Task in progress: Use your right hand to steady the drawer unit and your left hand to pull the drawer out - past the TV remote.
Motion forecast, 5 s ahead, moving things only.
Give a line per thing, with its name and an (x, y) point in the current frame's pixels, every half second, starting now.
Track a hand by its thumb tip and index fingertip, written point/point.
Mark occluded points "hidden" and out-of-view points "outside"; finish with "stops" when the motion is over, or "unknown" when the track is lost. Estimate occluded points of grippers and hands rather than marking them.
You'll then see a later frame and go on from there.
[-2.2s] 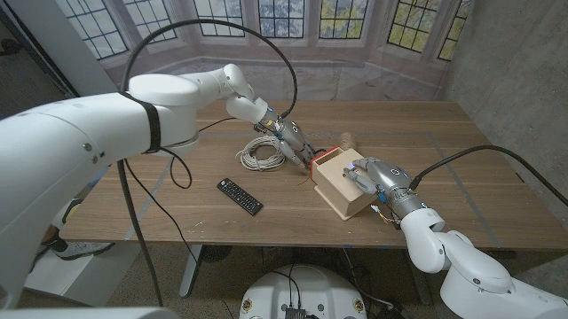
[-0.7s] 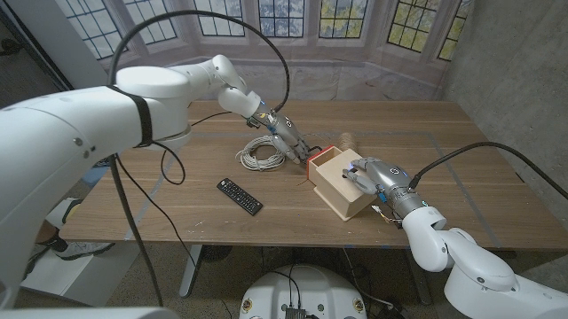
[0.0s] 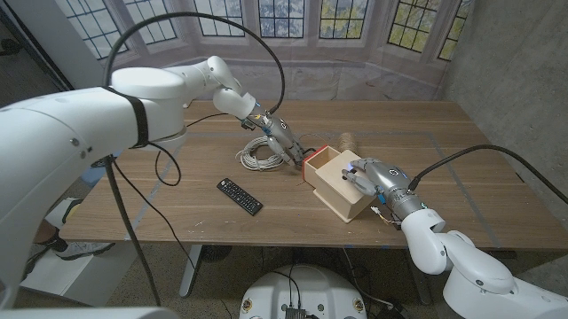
wooden drawer with red front: (323, 168) (320, 168) (317, 168) (313, 167) (309, 166) (306, 164) (304, 163) stops
left robot hand: (292, 165)/(303, 164) (289, 166)/(299, 165) (282, 162)/(295, 164) (277, 161)/(290, 164) (272, 161)/(285, 163) (267, 159)/(280, 163) (264, 159)/(277, 163) (259, 160)/(272, 164) (257, 163)/(270, 165) (255, 165)/(267, 166) (258, 169)/(265, 166)

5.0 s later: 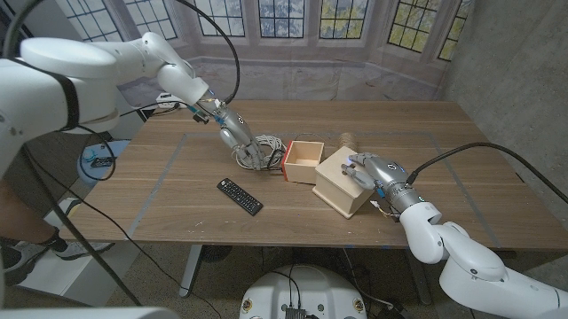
left robot hand: (258, 169)/(265, 166) (257, 173)/(265, 166) (260, 174)/(265, 166) (264, 164)/(273, 161) (268, 155)/(280, 156) (271, 148)/(285, 151) (273, 144)/(286, 146) (273, 139)/(289, 136) (276, 129)/(290, 126) (277, 121)/(289, 117) (275, 115)/(287, 111)
right robot hand: (342, 166)/(349, 158) (343, 168)/(351, 159) (349, 170)/(356, 160) (345, 168)/(352, 159) (341, 165)/(349, 157) (337, 161)/(345, 153) (332, 153)/(340, 146) (331, 146)/(337, 139) (333, 142)/(338, 135) (338, 140)/(340, 135) (342, 139)/(341, 136)

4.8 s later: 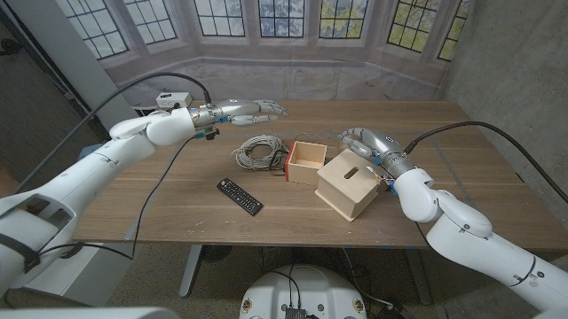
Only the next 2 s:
right robot hand: (342, 138)/(341, 136) (342, 139)/(340, 137) (347, 139)/(344, 137) (358, 135)/(353, 133) (366, 129)/(360, 127)

